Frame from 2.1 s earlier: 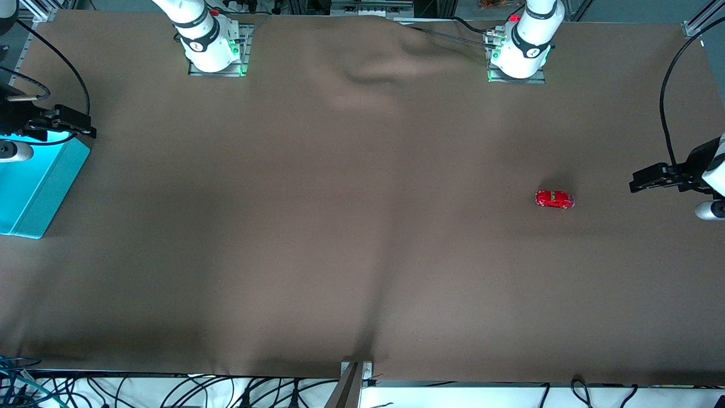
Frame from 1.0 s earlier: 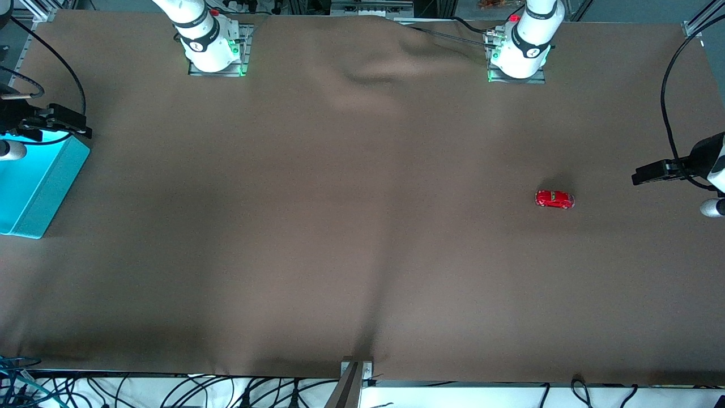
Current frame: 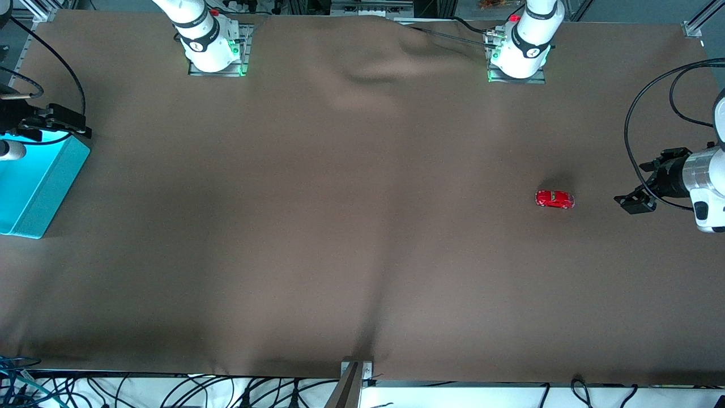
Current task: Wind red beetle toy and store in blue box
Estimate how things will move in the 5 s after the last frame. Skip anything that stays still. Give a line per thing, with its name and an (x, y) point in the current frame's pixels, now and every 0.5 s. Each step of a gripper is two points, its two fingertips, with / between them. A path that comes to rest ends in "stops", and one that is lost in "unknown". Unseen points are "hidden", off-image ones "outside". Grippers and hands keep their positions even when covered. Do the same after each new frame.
red beetle toy car: (555, 199) (555, 199) (555, 199) (555, 199) (555, 199) (555, 199) (554, 200) (544, 205) (517, 208) (512, 207) (520, 208)
right gripper: (621, 209)/(614, 197) (604, 210)/(613, 172) (588, 212)/(589, 176) (574, 214)/(573, 180) (564, 211)/(563, 179) (559, 211)/(558, 183) (556, 209)/(554, 190) (546, 213)/(545, 196) (518, 216)/(518, 199) (513, 215)/(513, 198) (521, 216)/(521, 199)

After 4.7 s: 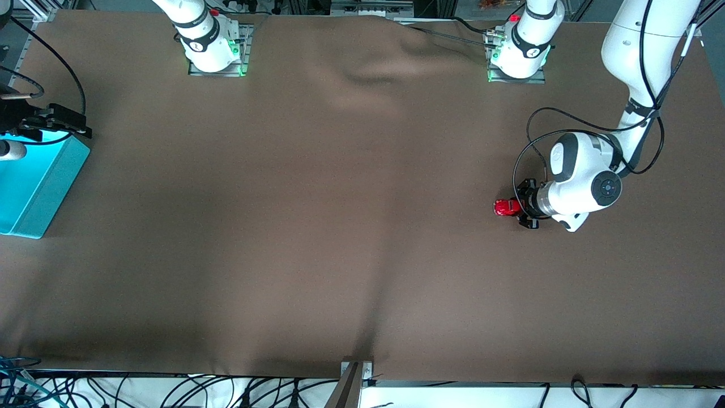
red beetle toy car: (512, 207) (526, 209) (537, 209) (547, 210) (556, 210) (561, 211) (561, 211) (560, 211) (507, 208) (377, 199) (240, 195)
right gripper: (513, 215)/(513, 198) (527, 216)/(527, 199) (538, 218)/(538, 201) (549, 218)/(549, 201) (557, 219)/(557, 202) (562, 219)/(562, 202) (562, 219)/(562, 202) (562, 221)/(562, 201) (565, 225)/(564, 198) (562, 227)/(562, 199) (559, 224)/(568, 199)

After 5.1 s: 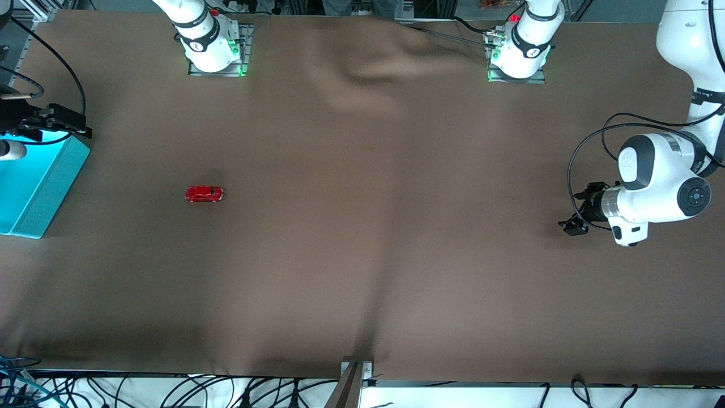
red beetle toy car: (204, 194) (123, 194) (85, 194) stops
left gripper: (92, 137)/(92, 129) (92, 137)/(92, 129) (92, 137)/(92, 129) (92, 138)/(92, 130) (94, 139)/(94, 131) (90, 141)/(90, 133) (87, 142)/(87, 134) (89, 150)/(89, 142) (92, 168)/(93, 161) (90, 183)/(91, 177) (86, 189)/(88, 184)
right gripper: (558, 223)/(570, 198) (579, 221)/(578, 217) (614, 219)/(610, 212) (636, 210)/(632, 202) (632, 202)/(630, 193) (627, 199)/(625, 190) (620, 198)/(618, 189) stops

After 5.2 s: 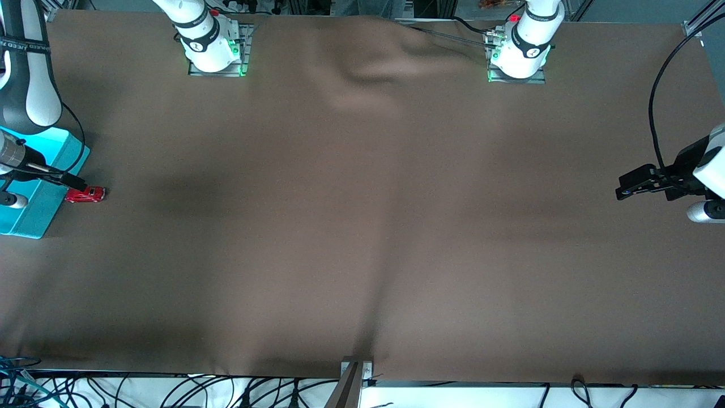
red beetle toy car: (86, 194) (86, 194) (86, 194) (86, 194) (86, 194) (86, 194) (86, 194) (87, 192) (93, 193) (101, 194) (96, 190)
left gripper: (85, 190)/(87, 185) (85, 197)/(89, 190) (83, 204)/(88, 192) (78, 207)/(82, 186) (73, 207)/(77, 184) (73, 208)/(78, 184) (76, 207)/(81, 184) (80, 202)/(83, 185) (89, 202)/(90, 187) (99, 204)/(97, 188) (96, 201)/(91, 186)

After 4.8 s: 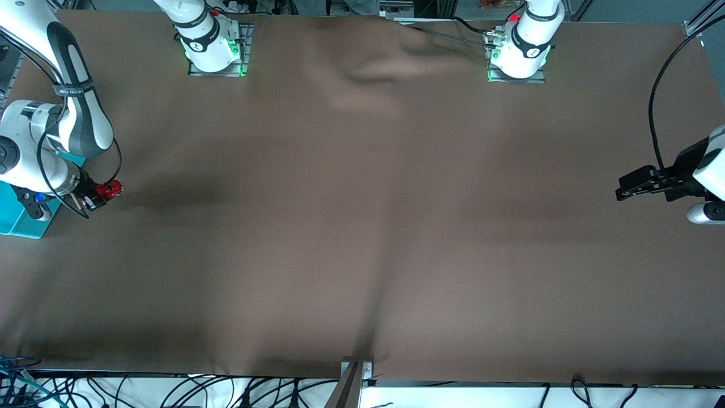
red beetle toy car: (104, 192) (84, 187) (52, 184) (18, 173) (11, 168) (11, 168) (17, 170) (20, 170) (26, 172) stops
left gripper: (102, 203)/(99, 187) (86, 197)/(79, 184) (57, 190)/(51, 179) (23, 179)/(17, 169) (15, 173)/(9, 163) (15, 173)/(8, 163) (23, 176)/(15, 165) (27, 176)/(19, 165) (30, 179)/(17, 165) (29, 181)/(13, 167) (25, 177)/(12, 167)

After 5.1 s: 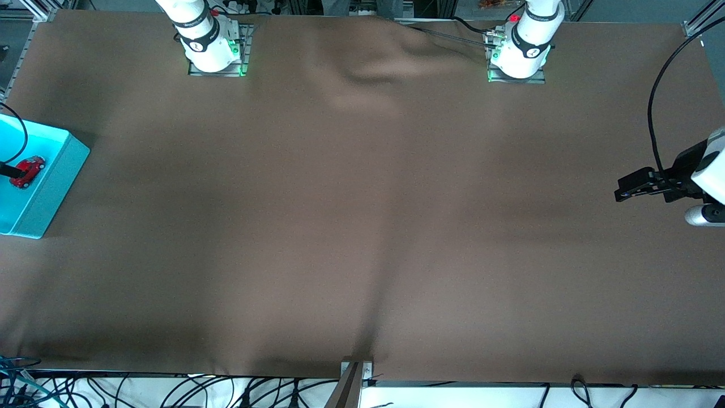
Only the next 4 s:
left gripper: (24, 176)/(11, 167) (19, 167)/(11, 160) (16, 156)/(13, 150) (19, 142)/(18, 136) (37, 129)/(37, 121) (71, 124)/(71, 117) (104, 128)/(105, 119) (132, 130)/(133, 121) (137, 130)/(138, 121)

